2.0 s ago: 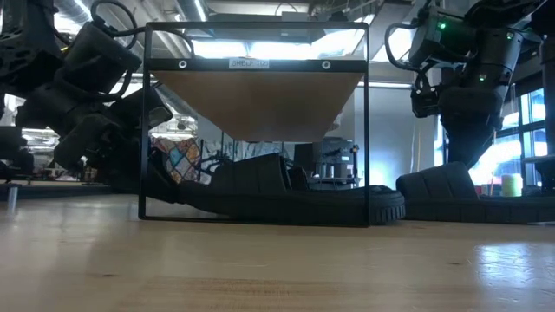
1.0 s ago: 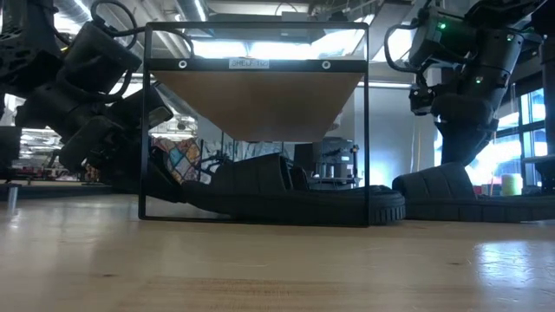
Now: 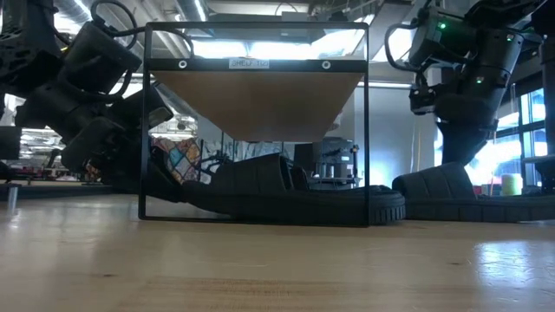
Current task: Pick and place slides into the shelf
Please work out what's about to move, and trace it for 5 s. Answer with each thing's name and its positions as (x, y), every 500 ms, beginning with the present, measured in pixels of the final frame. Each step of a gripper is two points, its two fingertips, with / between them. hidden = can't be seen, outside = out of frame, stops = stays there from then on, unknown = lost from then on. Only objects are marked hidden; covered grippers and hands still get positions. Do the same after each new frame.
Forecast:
black slide sandal: (470, 198) (469, 198) (468, 198) (467, 198) (467, 198) (467, 198) (467, 198) (467, 198) (446, 196) (423, 194) (415, 196)
robot's left gripper: (186, 198)/(178, 199) (186, 198)/(178, 198) (191, 192)/(181, 194) stops
robot's right gripper: (444, 179)/(448, 179) (442, 178)/(446, 179) (441, 177)/(446, 179) (439, 177)/(445, 178) (438, 177)/(444, 177) (412, 165)/(420, 168) (432, 143)/(437, 144) (476, 170)/(472, 172) (439, 192)/(434, 194) (400, 187)/(394, 189) (401, 186)/(395, 188)

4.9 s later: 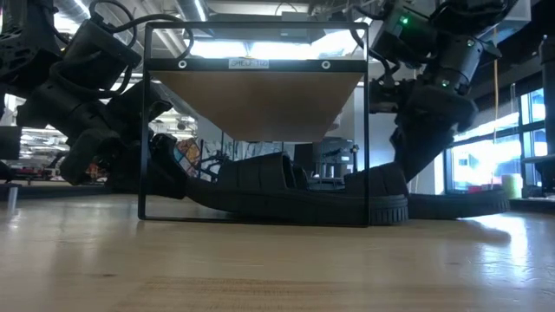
black slide sandal: (415, 196) (415, 196) (415, 196) (411, 195) (390, 194) (382, 193) (382, 193) (379, 193) (376, 193) (375, 192) (368, 192)
robot's left gripper: (193, 189)/(182, 195) (193, 189)/(182, 195) (193, 189)/(182, 195) (193, 189)/(182, 195) (192, 190)/(180, 194) (191, 193)/(191, 198) (192, 199)/(194, 202) (193, 192)/(199, 194) (206, 182)/(212, 184) (201, 187)/(207, 190) (204, 188)/(208, 191)
robot's right gripper: (397, 187)/(392, 189) (417, 165)/(410, 168) (553, 170)/(540, 170) (524, 195)/(511, 193) (477, 194)/(468, 190) (472, 194)/(463, 189) (472, 194)/(463, 189) (469, 194)/(460, 189) (463, 193)/(455, 189) (464, 193)/(455, 189) (455, 192)/(447, 188)

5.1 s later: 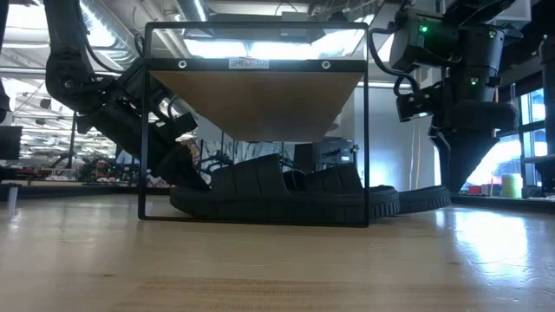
black slide sandal: (366, 192) (366, 192) (363, 192) (362, 192) (360, 192) (360, 192) (360, 192) (354, 191) (322, 188) (296, 185) (281, 183)
robot's left gripper: (204, 188)/(208, 191) (215, 180)/(216, 184) (202, 194)/(205, 198) (200, 186)/(206, 190) (206, 183)/(211, 186) (207, 183)/(212, 186) (210, 179)/(215, 182) (210, 189)/(215, 192) stops
robot's right gripper: (453, 191)/(445, 188) (453, 191)/(445, 188) (452, 191)/(445, 188) (451, 191)/(444, 188) (434, 186)/(428, 185) (455, 184)/(449, 181) (455, 185)/(448, 182) (449, 202)/(440, 197) (410, 195)/(404, 191) (384, 189)/(380, 186) (382, 201)/(377, 196)

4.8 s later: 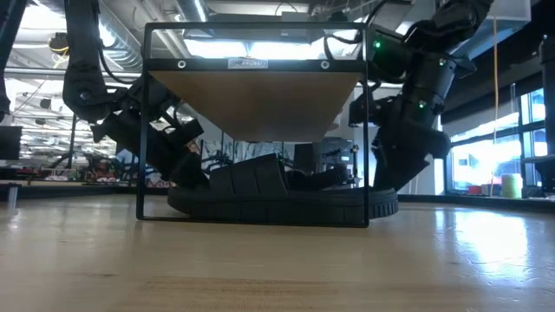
robot's left gripper: (210, 190)/(215, 193) (209, 190)/(215, 193) (210, 190)/(215, 193) (209, 178)/(213, 180) (217, 148)/(217, 143) (215, 152)/(215, 147) (205, 148)/(208, 143) (180, 125)/(185, 119) (176, 119)/(182, 114) (180, 112)/(186, 107) (190, 116)/(196, 110)
robot's right gripper: (379, 202)/(374, 197) (377, 198)/(372, 194) (392, 197)/(387, 192) (389, 177)/(385, 169) (359, 170)/(361, 164) (382, 175)/(382, 168) (400, 164)/(401, 158) (406, 168)/(407, 162) (404, 167)/(406, 162) (401, 167)/(403, 161) (397, 165)/(399, 160)

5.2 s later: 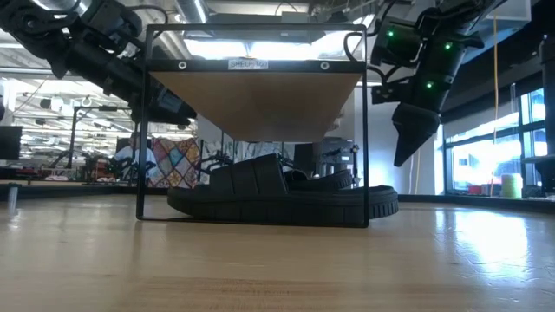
robot's left gripper: (190, 122)/(196, 116) (170, 140)/(176, 134) (169, 141)/(174, 136) stops
robot's right gripper: (396, 165)/(399, 160) (365, 162)/(370, 162) (342, 150)/(348, 155) (328, 152)/(333, 156) (318, 180)/(324, 181) (327, 193)/(333, 192) (338, 166)/(344, 165) (364, 182)/(373, 177) (369, 189)/(379, 186) (369, 195)/(379, 192) (357, 190)/(369, 187)

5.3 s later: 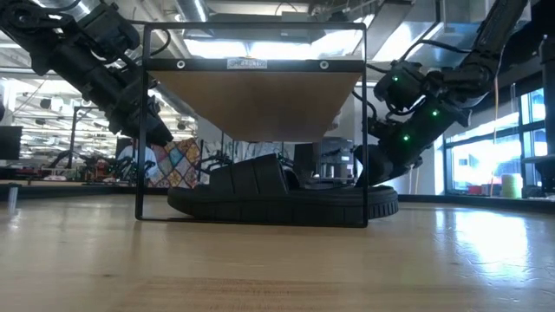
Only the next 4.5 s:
robot's left gripper: (166, 144)/(171, 140) (183, 121)/(181, 111) (186, 76)/(175, 60) (161, 56)/(149, 39) (152, 50)/(141, 34) (153, 82)/(157, 72) (135, 111)/(146, 106) stops
robot's right gripper: (355, 188)/(367, 185) (359, 170)/(369, 168) (378, 145)/(385, 145) (401, 132)/(407, 135) (413, 117)/(417, 123) (423, 95)/(424, 105) (433, 96)/(433, 107) (425, 86)/(425, 95) (421, 94)/(421, 103) (421, 94)/(421, 107)

